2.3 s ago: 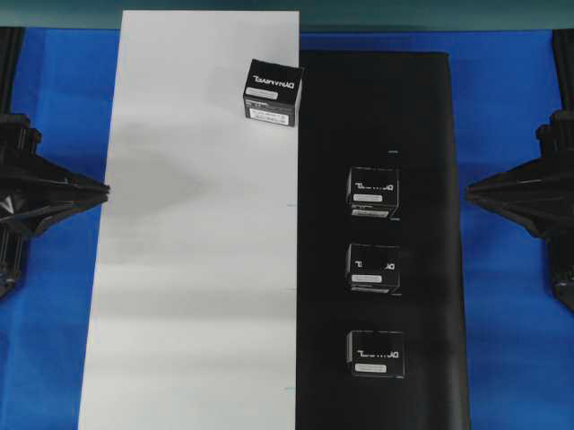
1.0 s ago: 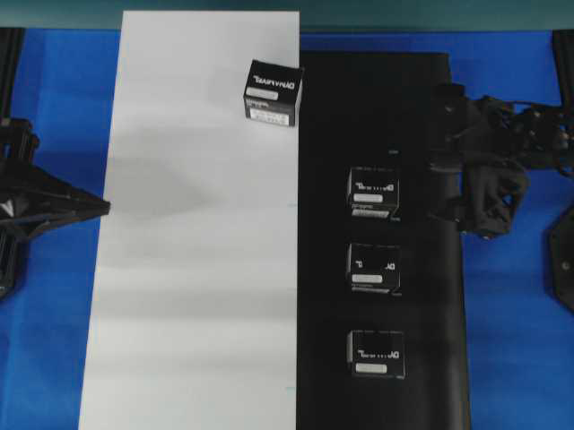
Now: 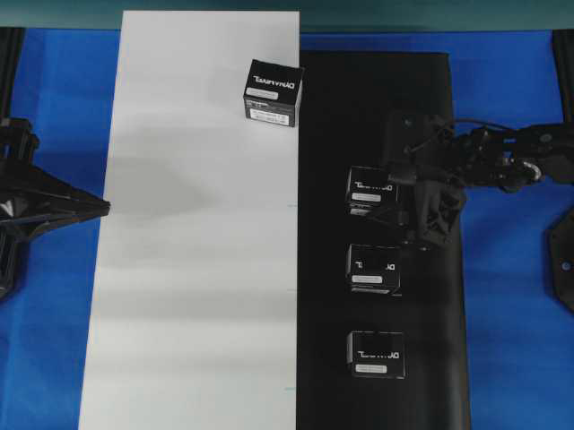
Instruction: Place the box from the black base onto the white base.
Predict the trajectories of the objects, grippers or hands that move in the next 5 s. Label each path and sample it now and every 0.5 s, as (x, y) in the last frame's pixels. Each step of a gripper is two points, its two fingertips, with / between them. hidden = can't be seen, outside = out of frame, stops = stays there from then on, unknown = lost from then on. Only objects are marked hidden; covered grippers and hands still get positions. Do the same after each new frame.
black Dynamixel box: (372, 191) (380, 174) (312, 173) (269, 178) stops
robot's left gripper: (107, 201)/(107, 201) (107, 202)/(107, 202) (105, 201)/(105, 201) (102, 205)/(102, 205) (104, 206)/(104, 206) (104, 208)/(104, 208) (102, 208)/(102, 208) (101, 210)/(101, 210) stops
robot's right gripper: (368, 220)/(371, 176) (380, 200)/(381, 164) (315, 200)/(311, 161) (262, 207)/(260, 170) (267, 205)/(265, 169) (270, 204)/(268, 166) (269, 214)/(267, 149) (328, 206)/(327, 137) (404, 225)/(400, 151) (423, 222)/(420, 146) (420, 222)/(418, 145)

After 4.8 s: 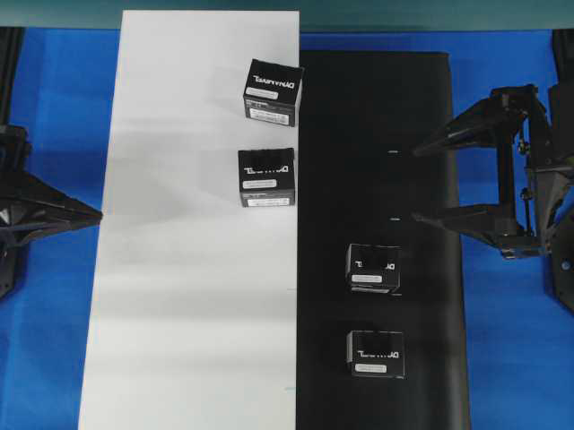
robot's left gripper: (100, 212)/(100, 212) (101, 211)/(101, 211) (97, 209)/(97, 210) (95, 209)/(95, 209) (96, 208)/(96, 208) (97, 210)/(97, 210) (97, 210)/(97, 210) (97, 208)/(97, 208) (92, 203)/(92, 203) (81, 199)/(81, 199) (51, 188)/(51, 188)
robot's right gripper: (422, 221)/(419, 145) (420, 224)/(417, 147) (419, 224)/(417, 148) (419, 225)/(417, 148) (419, 225)/(417, 148) (420, 229)/(417, 153) (420, 229)/(417, 154) (420, 231)/(417, 156) (420, 234)/(417, 159) (421, 230)/(419, 156) (432, 227)/(431, 151)

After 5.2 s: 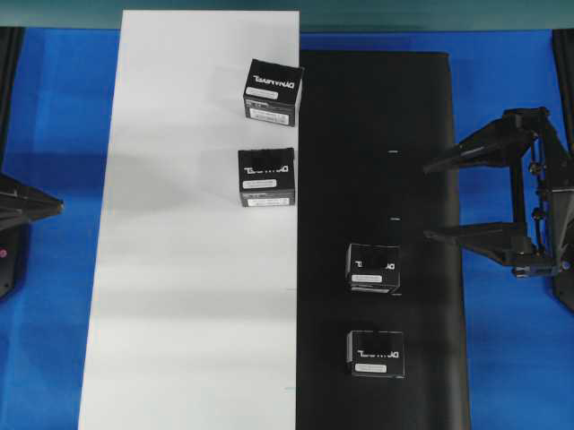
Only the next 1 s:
robot's right gripper: (433, 237)/(430, 162) (434, 245)/(429, 170) (438, 254)/(431, 181)

